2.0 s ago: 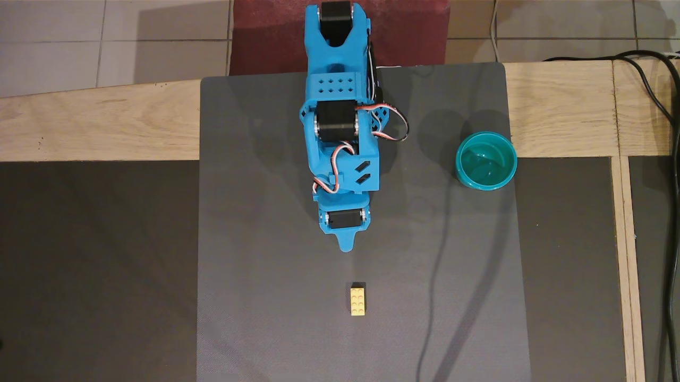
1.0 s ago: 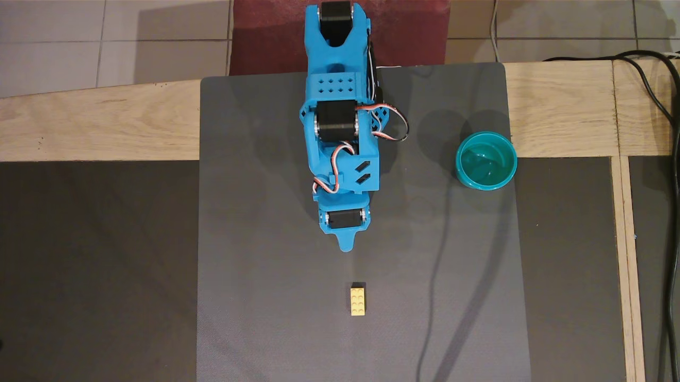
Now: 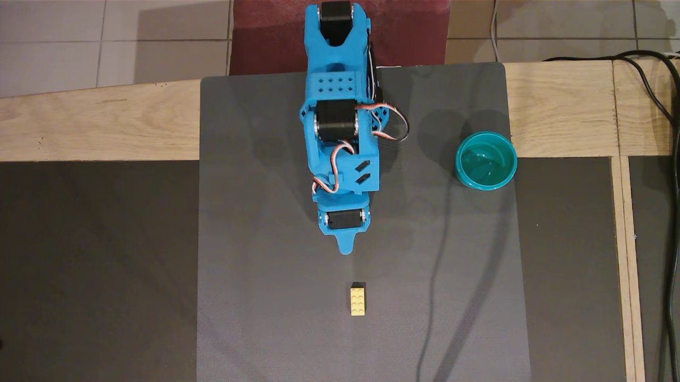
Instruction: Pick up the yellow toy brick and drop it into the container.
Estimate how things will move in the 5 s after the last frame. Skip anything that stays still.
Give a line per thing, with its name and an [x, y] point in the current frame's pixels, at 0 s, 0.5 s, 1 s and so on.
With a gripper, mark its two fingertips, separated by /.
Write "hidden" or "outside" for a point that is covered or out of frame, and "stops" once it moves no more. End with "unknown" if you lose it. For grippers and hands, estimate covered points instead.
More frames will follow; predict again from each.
yellow toy brick: [357, 301] [357, 301] [357, 301] [357, 301] hidden [357, 301] [357, 301] [356, 301] [366, 292] [417, 244] [469, 196]
blue robot gripper: [346, 253]/[345, 249] [351, 256]/[349, 253] [361, 286]/[357, 281] [378, 332]/[360, 317] [387, 324]/[352, 303] [389, 304]/[349, 297] [381, 300]/[349, 297] [371, 300]/[349, 299] [374, 290]/[359, 291] [425, 239]/[408, 244] [477, 188]/[457, 197]

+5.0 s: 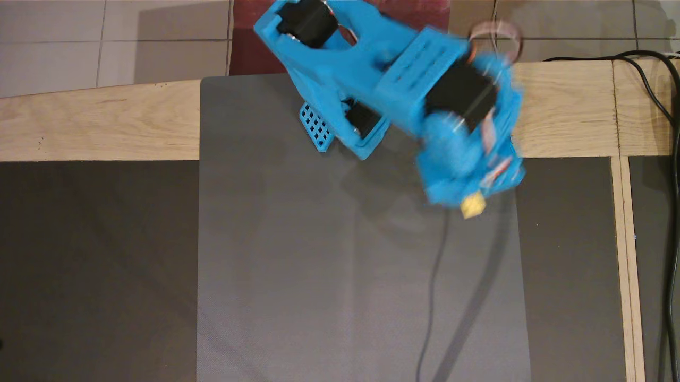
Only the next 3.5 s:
yellow toy brick: [469, 196] [499, 133] [505, 139] [494, 155] hidden [473, 168] stops
blue robot gripper: [477, 188]/[457, 197] [508, 125]/[488, 135] [513, 132]/[494, 142] [511, 137]/[487, 150] [512, 165]/[487, 176] [451, 213]/[439, 215] [389, 241]/[384, 237] [353, 253]/[350, 249]

